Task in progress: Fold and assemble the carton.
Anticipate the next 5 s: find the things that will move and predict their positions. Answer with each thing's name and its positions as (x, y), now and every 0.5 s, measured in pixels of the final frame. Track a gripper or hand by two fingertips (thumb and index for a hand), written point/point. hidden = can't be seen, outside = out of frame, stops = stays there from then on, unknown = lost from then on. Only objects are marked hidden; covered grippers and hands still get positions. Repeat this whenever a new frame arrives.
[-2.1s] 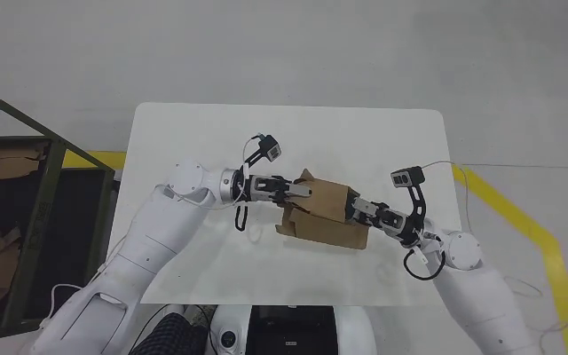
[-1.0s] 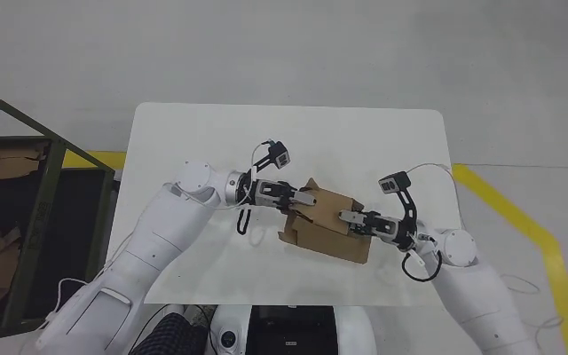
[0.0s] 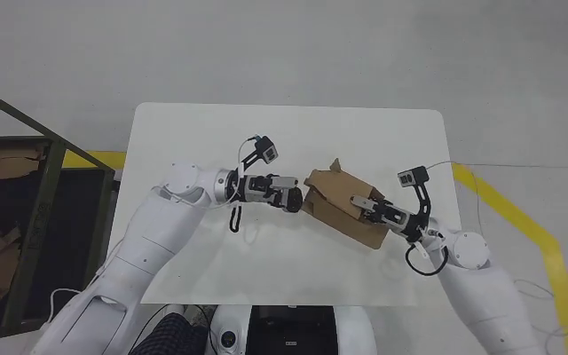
brown cardboard carton: (345, 205) (343, 189) (332, 189) (332, 185) (333, 185) (334, 198) (335, 210) (333, 217) (328, 221) (325, 222) (325, 217)
robot's left gripper: (302, 201)/(295, 181) (312, 218)/(306, 198) (312, 208)/(308, 188) (313, 202)/(307, 183) (310, 199)/(302, 181) (294, 193)/(285, 174) (300, 195)/(290, 177) (304, 193)/(290, 174) (313, 193)/(297, 176) (327, 199)/(314, 181) (321, 195)/(312, 179)
robot's right gripper: (350, 198)/(350, 198) (347, 181)/(347, 181) (334, 187)/(334, 187) (325, 193)/(325, 193) (329, 187)/(329, 187) (347, 194)/(347, 194) (347, 210)/(347, 210) (337, 218)/(337, 218) (328, 220)/(328, 220) (322, 220)/(322, 220) (324, 213)/(324, 213)

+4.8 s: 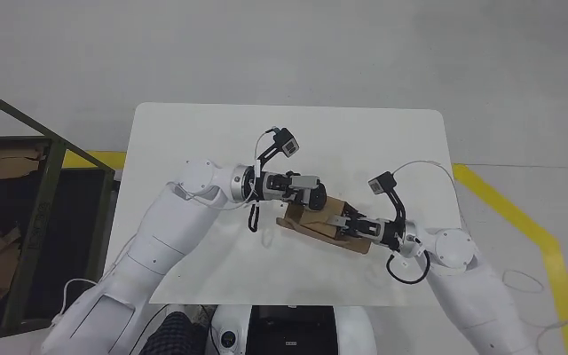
brown cardboard carton: (324, 221) (327, 210) (328, 207) (336, 200) (337, 199) (330, 204) (331, 201) (337, 196) (343, 192) (338, 198) (337, 197)
robot's left gripper: (326, 198)/(317, 182) (306, 192)/(297, 176) (304, 192)/(297, 176) (306, 199)/(297, 181) (298, 178)/(287, 161) (308, 182)/(299, 165) (306, 178)/(297, 161) (310, 183)/(299, 167) (311, 189)/(300, 171) (304, 171)/(294, 153) (312, 184)/(303, 166)
robot's right gripper: (323, 217)/(323, 217) (327, 208)/(327, 208) (329, 204)/(329, 204) (340, 191)/(340, 191) (337, 196)/(337, 196) (330, 198)/(330, 198) (331, 202)/(331, 202) (340, 190)/(340, 190) (345, 183)/(345, 183) (338, 195)/(338, 195) (338, 191)/(338, 191)

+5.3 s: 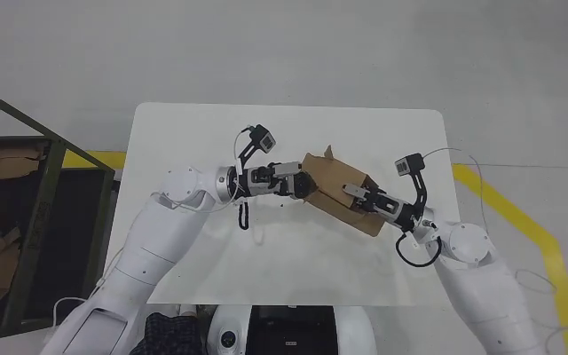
brown cardboard carton: (343, 193) (346, 188) (344, 183) (346, 180) (345, 185) (345, 193) (342, 204) (328, 217) stops
robot's left gripper: (310, 186)/(299, 166) (313, 194)/(303, 172) (320, 201)/(312, 180) (322, 198)/(313, 176) (321, 198)/(312, 177) (297, 196)/(285, 174) (282, 201)/(268, 180) (290, 197)/(275, 177) (290, 199)/(269, 176) (304, 204)/(282, 179) (304, 206)/(283, 183)
robot's right gripper: (343, 186)/(342, 186) (346, 181)/(345, 181) (345, 180)/(345, 180) (339, 186)/(339, 186) (337, 186)/(337, 187) (348, 192)/(348, 192) (351, 206)/(350, 206) (334, 222)/(334, 222) (331, 219)/(331, 219) (326, 217)/(326, 217) (323, 219)/(323, 219)

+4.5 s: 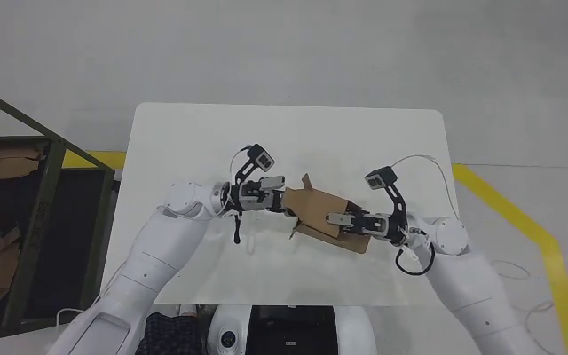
brown cardboard carton: (327, 217) (324, 218) (325, 217) (328, 215) (329, 213) (330, 212) (330, 211) (333, 207) (335, 206) (336, 207) (334, 211)
robot's left gripper: (304, 204)/(282, 179) (304, 206)/(283, 183) (303, 206)/(283, 183) (300, 205)/(280, 184) (300, 204)/(280, 181) (296, 194)/(279, 175) (296, 194)/(281, 176) (296, 197)/(280, 174) (298, 197)/(282, 172) (300, 199)/(284, 173) (302, 201)/(284, 173)
robot's right gripper: (326, 217)/(326, 217) (323, 219)/(323, 219) (321, 218)/(320, 218) (325, 211)/(325, 211) (328, 206)/(328, 206) (332, 212)/(331, 212) (331, 211)/(331, 211) (333, 207)/(332, 207) (336, 204)/(336, 204) (337, 204)/(336, 204) (336, 214)/(336, 214)

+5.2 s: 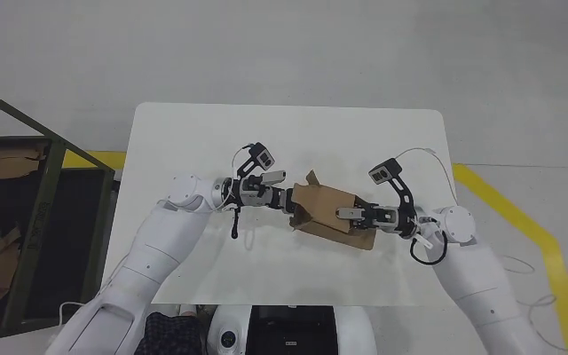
robot's left gripper: (302, 202)/(283, 174) (302, 203)/(283, 174) (302, 203)/(284, 174) (302, 203)/(284, 174) (302, 203)/(283, 174) (302, 203)/(283, 174) (303, 201)/(288, 176) (305, 192)/(305, 192) (292, 185)/(292, 185) (307, 202)/(307, 201) (312, 201)/(312, 201)

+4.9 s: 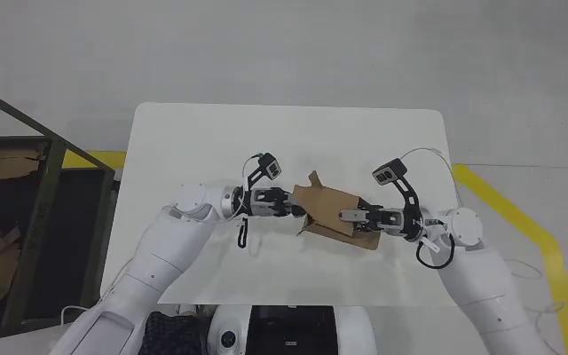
brown cardboard carton: (337, 214) (340, 209) (344, 205) (343, 202) (338, 203) (330, 214) (331, 217) (315, 240) (312, 233) (319, 228) (325, 222)
robot's left gripper: (311, 201)/(311, 201) (315, 202)/(315, 202) (308, 198)/(308, 198) (306, 204)/(305, 204) (306, 200)/(306, 199) (310, 204)/(310, 204) (300, 192)/(300, 192) (293, 180)/(292, 180) (299, 188)/(299, 188) (301, 193)/(300, 193) (308, 198)/(308, 198)
robot's right gripper: (339, 215)/(338, 215) (334, 218)/(334, 218) (344, 210)/(344, 210) (355, 192)/(355, 192) (339, 205)/(338, 205) (329, 215)/(329, 215) (333, 218)/(333, 218) (319, 244)/(319, 244) (314, 235)/(314, 235) (326, 221)/(325, 221) (326, 220)/(326, 221)

